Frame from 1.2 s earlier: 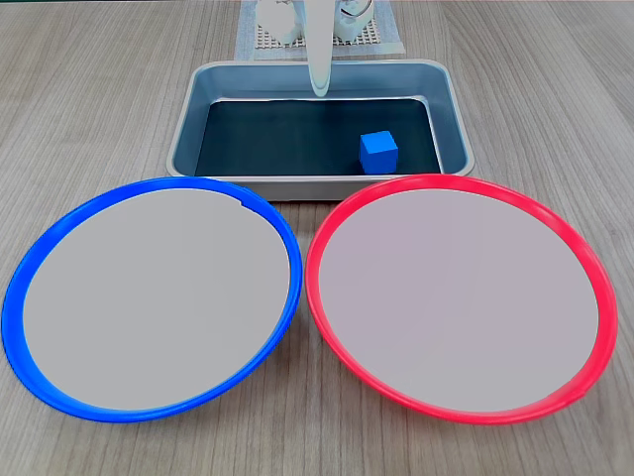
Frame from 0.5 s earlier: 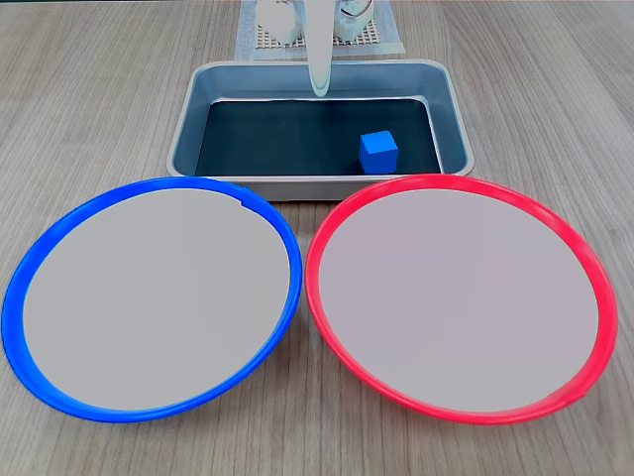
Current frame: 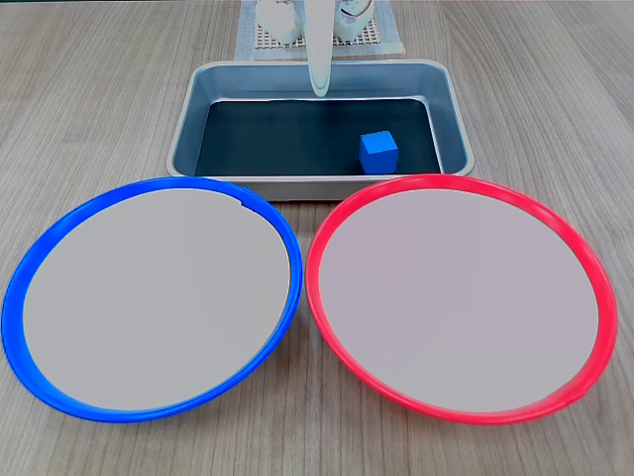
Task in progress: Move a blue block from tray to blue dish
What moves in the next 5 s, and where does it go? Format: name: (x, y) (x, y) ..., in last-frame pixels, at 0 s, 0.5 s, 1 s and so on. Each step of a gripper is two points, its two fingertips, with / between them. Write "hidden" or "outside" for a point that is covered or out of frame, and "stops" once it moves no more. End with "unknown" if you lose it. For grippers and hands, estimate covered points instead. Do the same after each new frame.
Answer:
blue block: (378, 153) (378, 153) (378, 153) (378, 153) (377, 150) (389, 89) (383, 9) (203, 97) (137, 220) (156, 276) (164, 292)
white robot gripper: (320, 88)/(321, 95) (323, 67)/(321, 65) (343, 75)/(332, 60) (381, 133)/(357, 100) (389, 166)/(368, 133) (401, 107)/(382, 84) (426, 30)/(402, 12) (123, 180)/(139, 149) (144, 238)/(155, 208) (165, 294)/(173, 262) (175, 311)/(180, 277)

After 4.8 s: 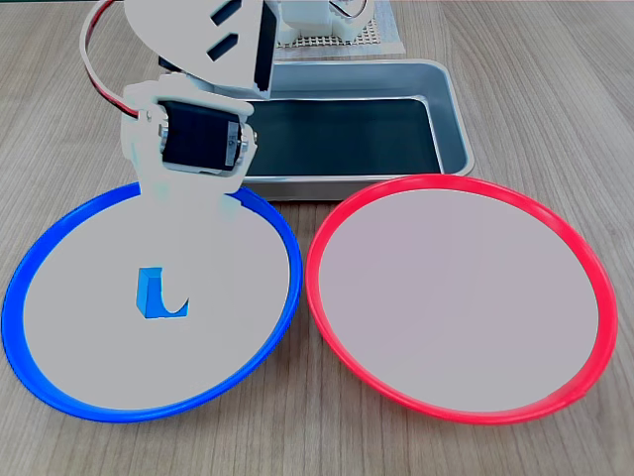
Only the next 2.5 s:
blue block: (162, 293) (165, 291) (176, 310) stops
white robot gripper: (173, 311)/(179, 278) (176, 310)/(182, 277) (180, 318)/(188, 266) (203, 159)/(211, 143) (293, 93)/(296, 99) (297, 90)/(300, 96)

